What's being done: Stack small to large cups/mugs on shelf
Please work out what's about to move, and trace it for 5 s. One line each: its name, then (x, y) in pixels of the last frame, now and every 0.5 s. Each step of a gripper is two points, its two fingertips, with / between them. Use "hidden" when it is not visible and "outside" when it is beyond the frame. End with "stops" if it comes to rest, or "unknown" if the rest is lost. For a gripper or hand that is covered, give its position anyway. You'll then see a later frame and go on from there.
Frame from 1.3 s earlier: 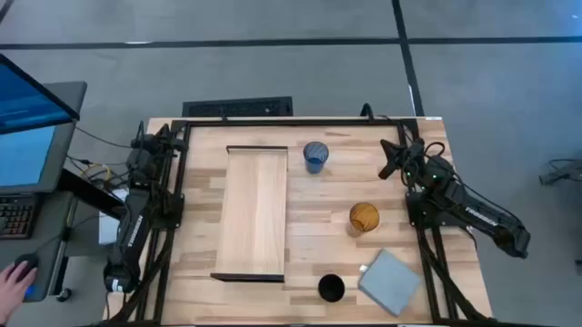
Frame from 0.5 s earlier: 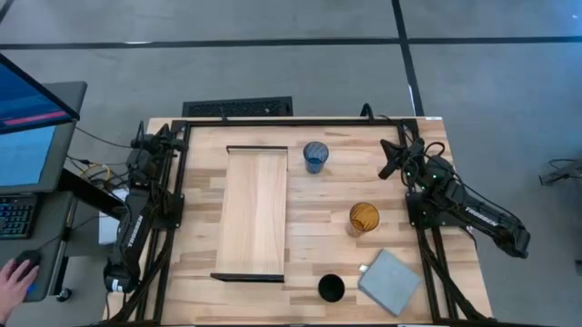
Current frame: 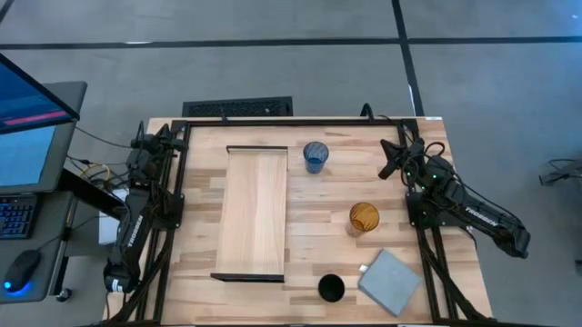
robot's right gripper: (380, 141)/(381, 140) (380, 141)/(380, 141) (380, 141)/(380, 140) (380, 141)/(380, 141) (380, 141)/(380, 141) (380, 141)/(381, 140) (380, 141)/(380, 140) (380, 141)/(380, 140) (381, 140)/(382, 139) (382, 139)/(383, 138) (388, 130)/(389, 129)

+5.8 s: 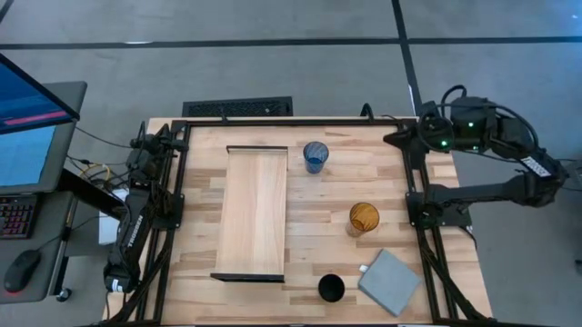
amber plastic cup: (363, 220) (363, 220) (363, 220) (363, 220) (363, 220) (363, 220) (363, 220) (360, 218) (349, 200) (325, 170) (301, 163)
robot's right gripper: (382, 141)/(383, 139) (370, 155)/(376, 146) (363, 165)/(370, 153) (363, 191)/(373, 179) (363, 206)/(375, 192) (360, 214)/(371, 199) (358, 219)/(367, 206) (362, 208)/(363, 207) (355, 190)/(355, 189) (340, 156)/(340, 155) (312, 149)/(312, 148)

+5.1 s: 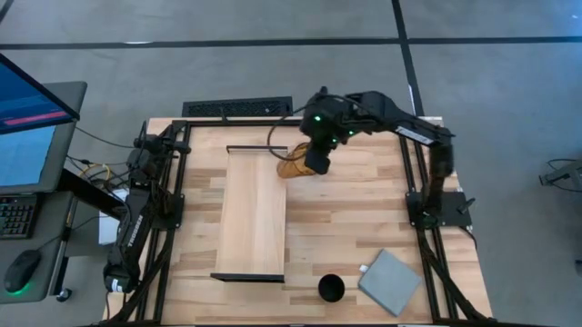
amber plastic cup: (296, 162) (286, 172) (284, 172) stops
robot's left gripper: (174, 127)/(174, 127) (177, 129)/(177, 129) (177, 130)/(177, 130) (177, 130)/(177, 130) (177, 130)/(177, 130) (178, 130)/(178, 130) (191, 126)/(191, 126) (207, 150)/(207, 150) (232, 154)/(232, 154) (256, 169)/(256, 169) (259, 175)/(259, 175)
robot's right gripper: (308, 147)/(308, 147) (293, 159)/(294, 158) (295, 160)/(295, 159) (293, 159)/(294, 158) (293, 161)/(293, 158) (290, 160)/(291, 157) (286, 161)/(286, 158) (285, 161)/(286, 158) (282, 160)/(282, 157) stops

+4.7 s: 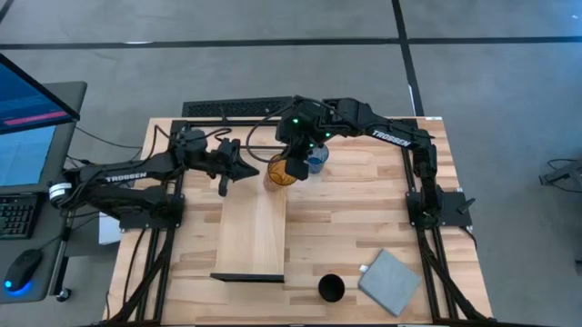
amber plastic cup: (281, 173) (279, 170) (277, 174) (276, 175) (276, 175) (276, 175) (274, 175) (266, 175) (259, 175) stops
robot's left gripper: (259, 173)/(259, 173) (259, 175)/(259, 175) (259, 176)/(259, 176) (259, 177)/(259, 177) (259, 177)/(259, 177) (258, 178)/(258, 178) (258, 180)/(258, 180) (251, 180)/(251, 180) (240, 177)/(240, 177) stops
robot's right gripper: (282, 159)/(282, 156) (278, 157)/(278, 153) (275, 159)/(276, 154) (271, 147)/(272, 142) (306, 151)/(308, 146) (302, 169)/(303, 164) (291, 174)/(292, 169) (284, 179)/(285, 174) (275, 181)/(276, 176) (278, 179)/(278, 174) (304, 168)/(305, 163)

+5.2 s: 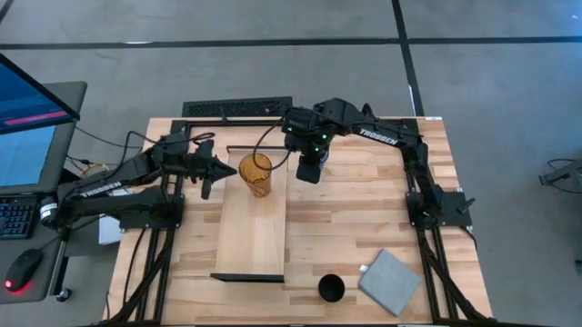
robot's left gripper: (236, 172)/(236, 172) (221, 166)/(221, 166) (220, 169)/(220, 169) (220, 170)/(220, 170) (220, 172)/(220, 172) (220, 172)/(220, 172) (220, 175)/(220, 175) stops
robot's right gripper: (304, 169)/(304, 164) (303, 196)/(304, 191) (311, 235)/(314, 229) (308, 280)/(312, 275) (315, 290)/(322, 283) (313, 297)/(324, 288) (316, 303)/(325, 295) (329, 295)/(338, 290) (338, 291)/(348, 288) (341, 291)/(350, 288) (339, 287)/(344, 285)

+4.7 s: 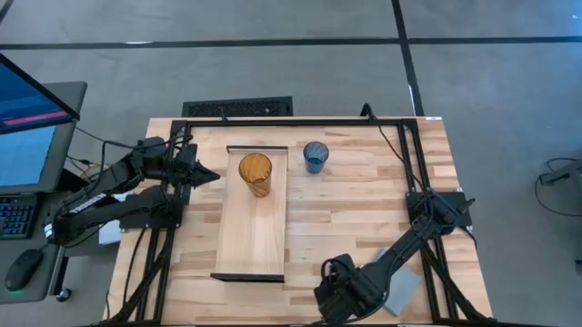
black cup: hidden hidden (327, 276) (319, 259) (311, 241) (297, 223) (280, 205) (271, 216) (271, 213) (267, 213) (266, 213)
robot's right gripper: (340, 290)/(348, 287) (339, 284)/(341, 284) (337, 279)/(337, 278) (331, 261)/(331, 261) (325, 240)/(325, 240) (305, 204)/(305, 204) (291, 189)/(291, 189) (285, 205)/(285, 205) stops

